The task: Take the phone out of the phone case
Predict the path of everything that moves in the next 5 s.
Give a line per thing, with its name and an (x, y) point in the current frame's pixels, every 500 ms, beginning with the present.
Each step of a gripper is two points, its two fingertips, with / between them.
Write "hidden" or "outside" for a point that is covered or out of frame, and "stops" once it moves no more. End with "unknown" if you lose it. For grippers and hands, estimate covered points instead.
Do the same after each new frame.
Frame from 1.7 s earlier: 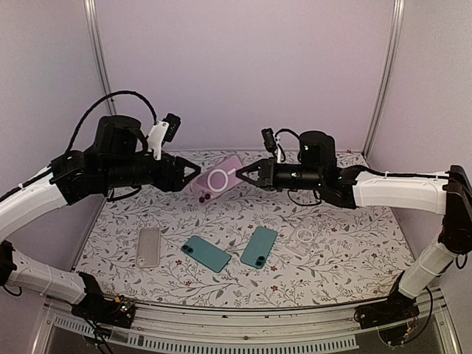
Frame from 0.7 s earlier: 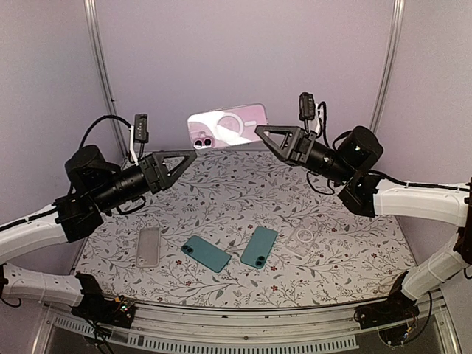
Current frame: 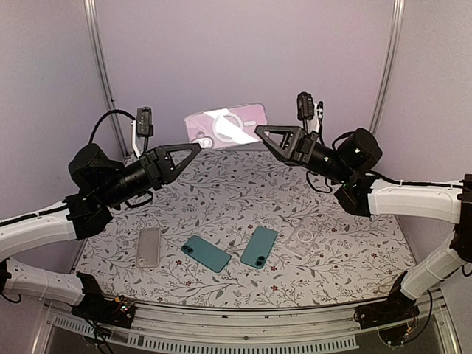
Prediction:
pink phone: (226, 127) (233, 144) (238, 160) (241, 168) (244, 171) (244, 172) (243, 174) (242, 171) (241, 169) (238, 167) (234, 169)
clear phone case with white ring: (226, 127) (233, 144) (238, 160) (241, 168) (244, 171) (244, 172) (243, 174) (242, 171) (241, 169) (238, 167) (234, 169)
robot's left gripper: (198, 145)/(198, 145) (201, 155)/(201, 155) (204, 169)/(204, 169) (209, 174)/(209, 175) (214, 174)/(215, 175) (215, 177)/(216, 178) (212, 174)/(215, 174) (209, 174)/(215, 174) (203, 172)/(215, 172) (205, 167)/(213, 167) (206, 166)/(213, 165)
robot's right gripper: (257, 129)/(256, 130) (267, 137)/(254, 138) (279, 164)/(270, 159) (275, 166)/(269, 164) (273, 171)/(270, 170) (272, 175)/(271, 175) (266, 175)/(266, 175) (265, 171)/(265, 171) (263, 171)/(264, 171) (262, 169)/(262, 169) (257, 172)/(257, 172)

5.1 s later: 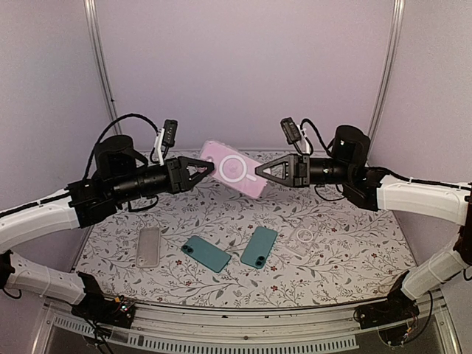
pink phone: (234, 169) (232, 173) (232, 174) (231, 175) (231, 175) (227, 175) (230, 165) (239, 152) (248, 146) (243, 151) (240, 153)
clear phone case with white ring: (234, 169) (232, 173) (232, 174) (231, 175) (231, 175) (227, 175) (230, 165) (239, 152) (248, 146) (243, 151) (240, 153)
robot's left gripper: (205, 166)/(212, 165) (205, 167)/(213, 166) (204, 164)/(215, 163) (204, 170)/(215, 169) (203, 173)/(215, 172) (198, 176)/(214, 176) (181, 163)/(197, 163) (169, 157)/(176, 159) (188, 150)/(185, 153) (195, 152)/(189, 156) (201, 155)/(195, 160)
robot's right gripper: (257, 171)/(256, 172) (253, 176)/(253, 176) (252, 170)/(253, 170) (249, 175)/(250, 175) (246, 177)/(248, 177) (244, 179)/(245, 178) (251, 166)/(252, 166) (267, 147)/(267, 147) (281, 149)/(279, 149) (274, 154)/(272, 155) (271, 157)/(269, 157)

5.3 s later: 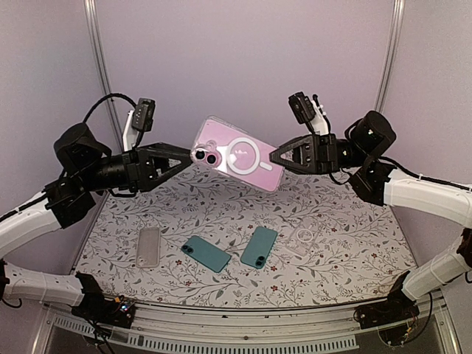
pink phone: (239, 154) (238, 155) (238, 154) (238, 153) (234, 158) (230, 163) (228, 165) (226, 168) (226, 178) (227, 184) (227, 186)
clear phone case with white ring: (239, 154) (238, 155) (238, 154) (238, 153) (233, 158) (229, 163) (227, 164) (226, 167) (226, 177) (227, 183) (227, 186)
robot's left gripper: (197, 155)/(190, 159) (196, 154)/(188, 159) (199, 155)/(192, 160) (201, 155)/(195, 159) (208, 157)/(204, 161) (219, 164)/(218, 166) (222, 165)/(222, 166) (218, 167)/(218, 168) (204, 171)/(203, 173) stops
robot's right gripper: (271, 156)/(269, 157) (270, 157)/(268, 157) (270, 157)/(268, 157) (268, 157)/(267, 158) (262, 160)/(261, 160) (258, 166)/(257, 166) (257, 165)/(256, 165) (256, 166)/(255, 166) (255, 175)/(254, 176) stops

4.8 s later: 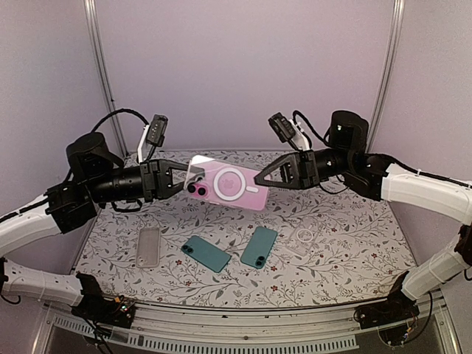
pink phone: (227, 184) (227, 189) (227, 195) (228, 197) (221, 191) (211, 198) (210, 197) (208, 197) stops
clear phone case with white ring: (227, 183) (226, 189) (227, 194) (228, 197) (222, 189) (212, 195) (211, 195) (210, 194) stops
robot's left gripper: (204, 173)/(204, 174) (208, 179)/(208, 180) (207, 187)/(207, 187) (209, 188)/(210, 188) (203, 185)/(204, 184) (195, 194)/(196, 193) stops
robot's right gripper: (256, 179)/(255, 179) (255, 182)/(254, 182) (255, 187)/(254, 186) (255, 169)/(255, 168) (266, 180)/(276, 168) (240, 209)/(250, 177) (209, 207)/(222, 182) (204, 202)/(214, 185) (200, 201)/(208, 187) (200, 198)/(206, 188) (199, 195)/(204, 188)

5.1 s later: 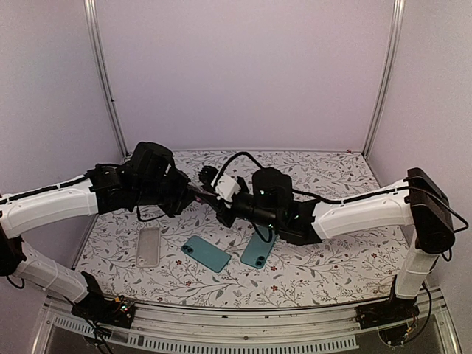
pink phone: (206, 195) (206, 195) (205, 195) (207, 196) (207, 193) (190, 184) (189, 187) (201, 197) (206, 197) (208, 202) (209, 207)
clear phone case with white ring: (207, 192) (207, 190) (206, 189) (210, 189) (246, 177) (288, 186) (296, 204) (288, 204) (286, 201) (284, 205) (282, 209)
robot's left gripper: (198, 193)/(198, 192) (198, 193)/(199, 191) (199, 193)/(200, 191) (200, 194)/(201, 192) (195, 192)/(196, 190) (182, 179)/(184, 178) (190, 189)/(191, 191) (196, 192)/(197, 193) (200, 196)/(203, 198) (201, 203)/(204, 206) (203, 216)/(208, 221)
robot's right gripper: (199, 194)/(203, 188) (200, 193)/(205, 186) (201, 191)/(205, 186) (205, 190)/(207, 187) (244, 173)/(246, 171) (292, 165)/(294, 165) (301, 186)/(303, 187) (294, 176)/(295, 177) (293, 182)/(295, 184) (292, 187)/(300, 192) (298, 182)/(309, 187)

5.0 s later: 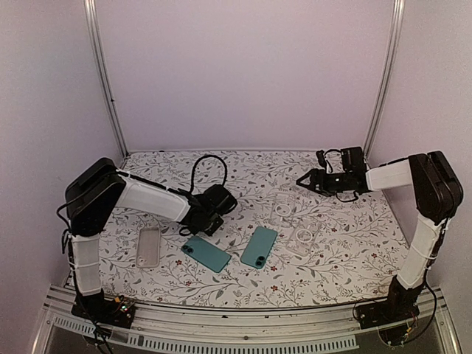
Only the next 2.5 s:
robot's left gripper: (203, 216)/(207, 221) (208, 217)/(218, 227) (205, 206)/(223, 223) (156, 163)/(184, 173) (131, 152)/(160, 159) (125, 148)/(155, 153)
robot's right gripper: (298, 182)/(308, 187) (302, 178)/(314, 183) (306, 162)/(320, 166) (323, 146)/(340, 149) (337, 157)/(356, 161) (340, 153)/(359, 157)

